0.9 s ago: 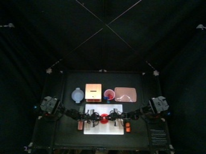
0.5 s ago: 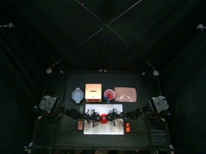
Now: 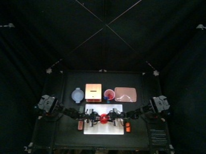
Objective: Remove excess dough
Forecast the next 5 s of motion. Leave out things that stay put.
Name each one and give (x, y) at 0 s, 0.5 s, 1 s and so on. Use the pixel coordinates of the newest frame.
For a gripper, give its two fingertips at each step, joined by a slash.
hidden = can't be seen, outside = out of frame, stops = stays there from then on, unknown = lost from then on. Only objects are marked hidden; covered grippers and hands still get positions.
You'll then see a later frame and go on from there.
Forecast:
left gripper: (102, 117)/(102, 120) (101, 116)/(100, 121) (101, 115)/(101, 120) (105, 116)/(104, 121) stops
right gripper: (105, 115)/(105, 120) (105, 114)/(106, 121) (106, 113)/(107, 120) (108, 113)/(109, 120) (107, 114)/(108, 119) (106, 116)/(107, 119) (106, 118)/(106, 119) stops

